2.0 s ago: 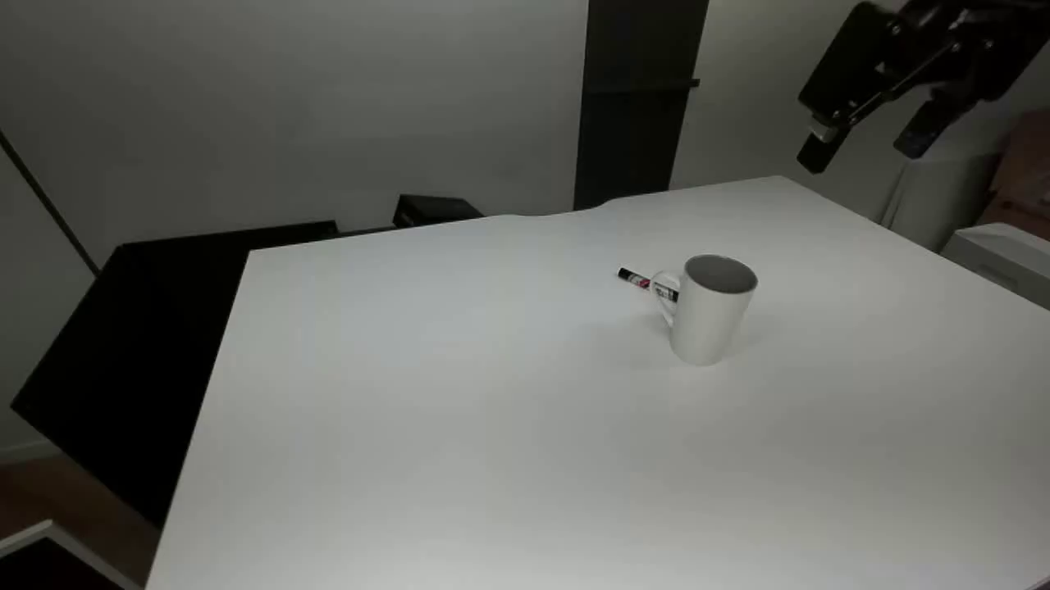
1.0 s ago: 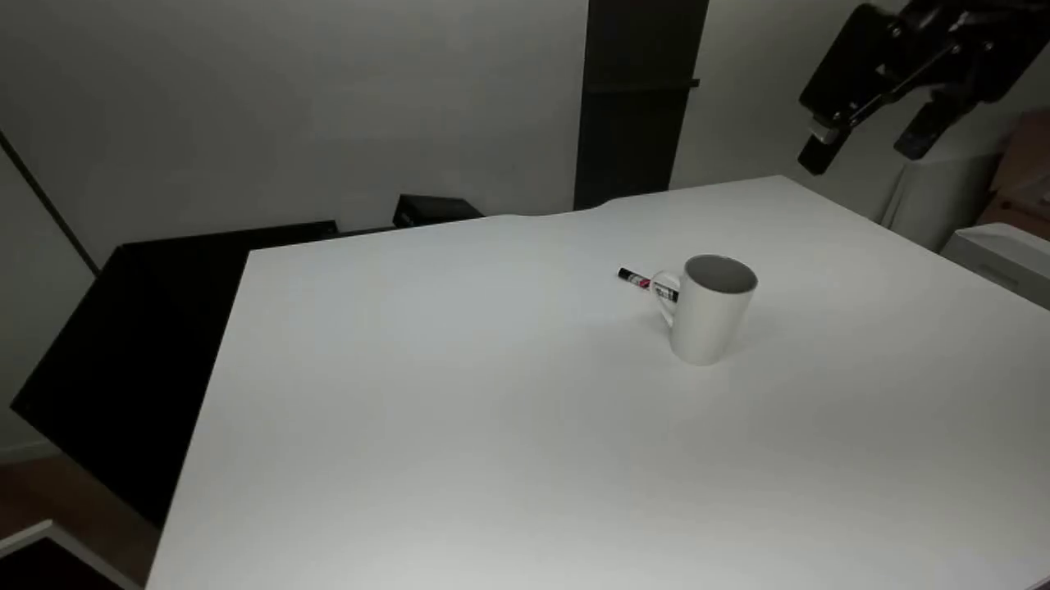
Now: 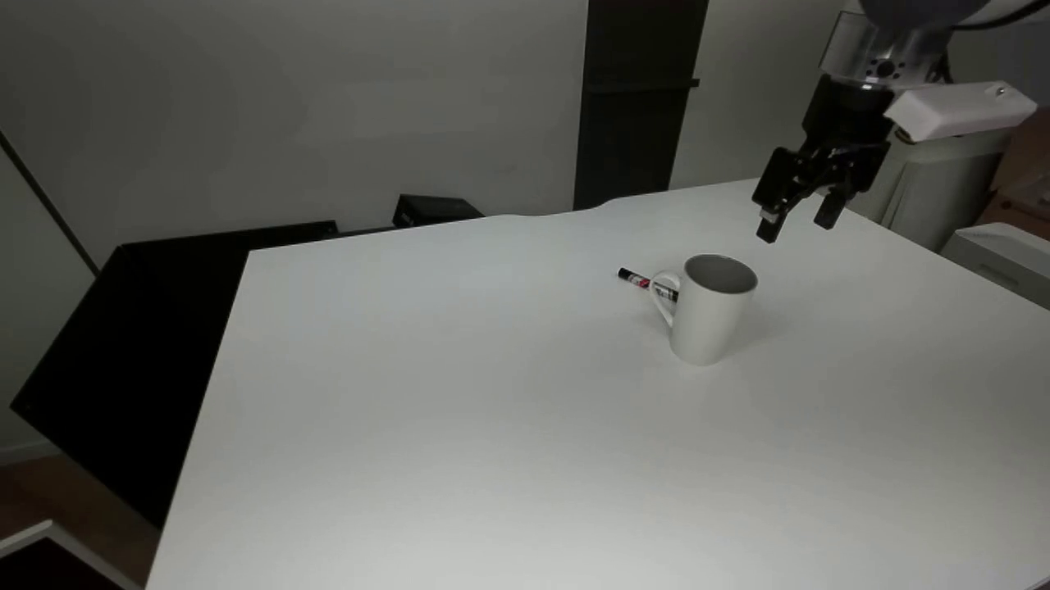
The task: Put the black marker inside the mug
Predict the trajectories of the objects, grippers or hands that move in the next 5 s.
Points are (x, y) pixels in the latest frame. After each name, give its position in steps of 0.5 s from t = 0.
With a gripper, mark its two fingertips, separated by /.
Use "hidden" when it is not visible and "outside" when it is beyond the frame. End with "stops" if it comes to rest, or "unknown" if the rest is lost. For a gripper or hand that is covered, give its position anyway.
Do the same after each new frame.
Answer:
gripper: (820, 224)/(768, 237) (771, 229)/(728, 242) (728, 238)/(690, 250) (697, 248)/(665, 264) (674, 254)/(644, 273) (654, 260)/(627, 282) (644, 259)/(617, 281) (639, 253)/(612, 275) stops

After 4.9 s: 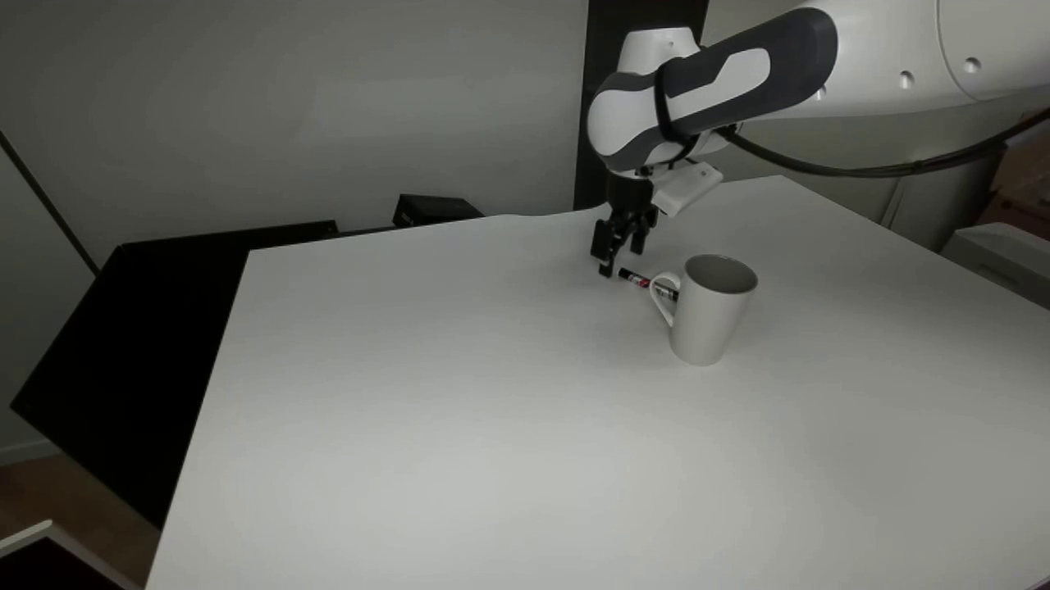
black marker: (658, 288) (658, 288) (658, 288) (658, 288) (659, 289) (663, 283) (674, 261) (680, 220) (669, 169) (656, 123) (646, 98)
gripper: (636, 253)/(607, 274) (635, 252)/(606, 273) (636, 256)/(606, 277) (637, 260)/(608, 280) (631, 270)/(615, 281) (636, 271)/(626, 277) (657, 242)/(644, 246) (671, 197)/(657, 200) (666, 139)/(651, 142) (655, 83)/(639, 86) (644, 60)/(627, 64)

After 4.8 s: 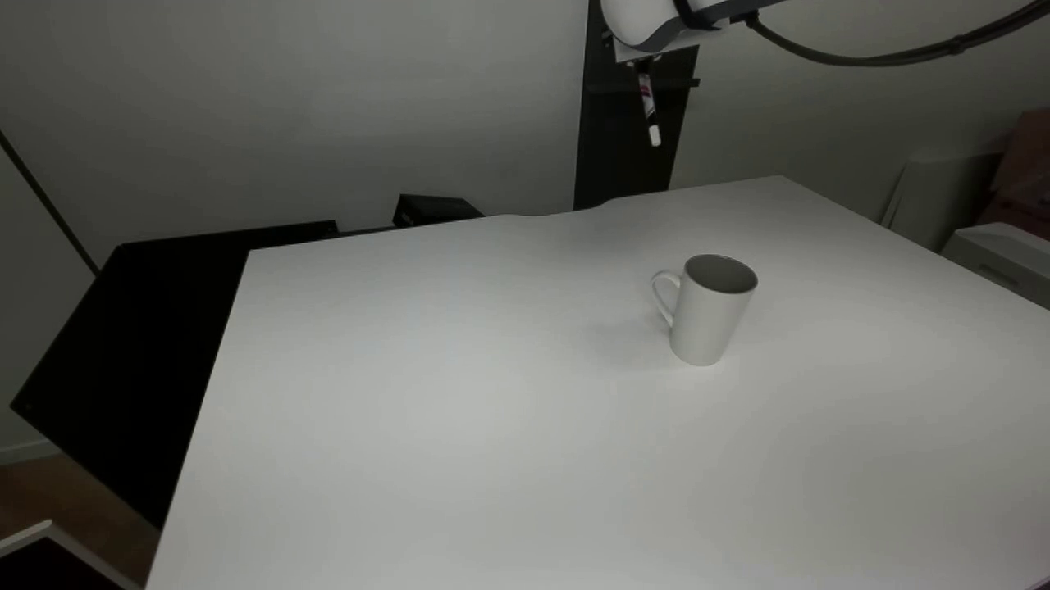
black marker: (648, 103) (642, 89) (655, 102) (669, 118) (684, 161) (730, 185) (729, 203) (721, 213) (721, 216) (722, 219) (728, 236)
gripper: (649, 65)/(632, 69) (643, 52)/(626, 56) (657, 66)/(640, 69) (671, 87)/(653, 90) (682, 129)/(663, 132) (725, 155)/(705, 159) (728, 165)/(707, 169) (701, 161)/(680, 164) (707, 154)/(686, 157) (717, 165)/(695, 169) (723, 175)/(702, 180)

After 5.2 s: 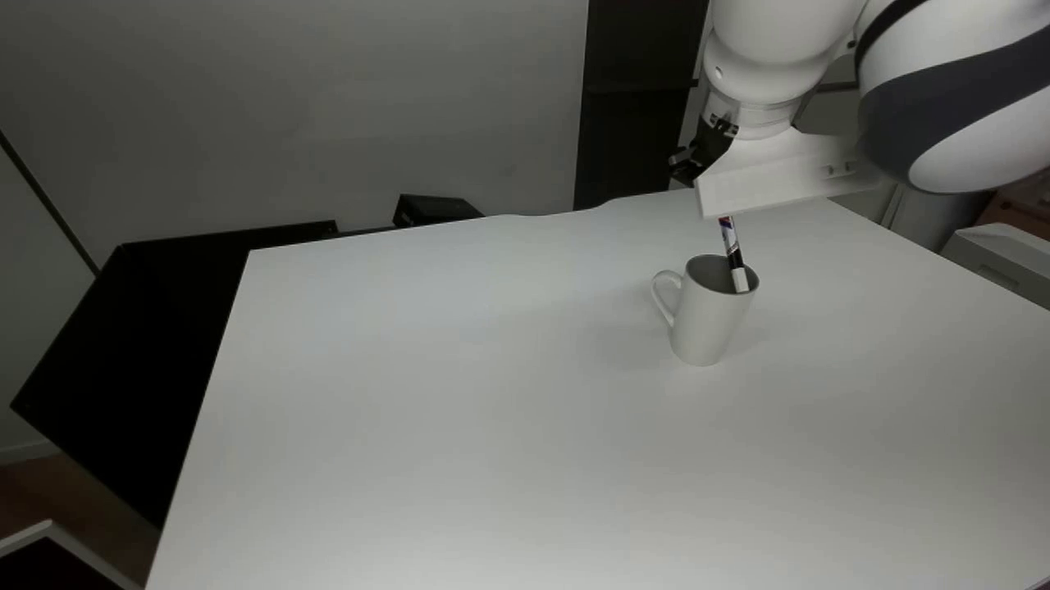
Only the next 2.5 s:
black marker: (730, 243) (733, 256) (740, 280) (732, 305) stops
white mug: (709, 308) (716, 314) (724, 321) (730, 327) stops
gripper: (724, 184)/(702, 188) (726, 197)/(704, 201) (734, 212)/(711, 216) (748, 231)/(714, 237) (774, 227)/(708, 238) (790, 235)/(716, 251)

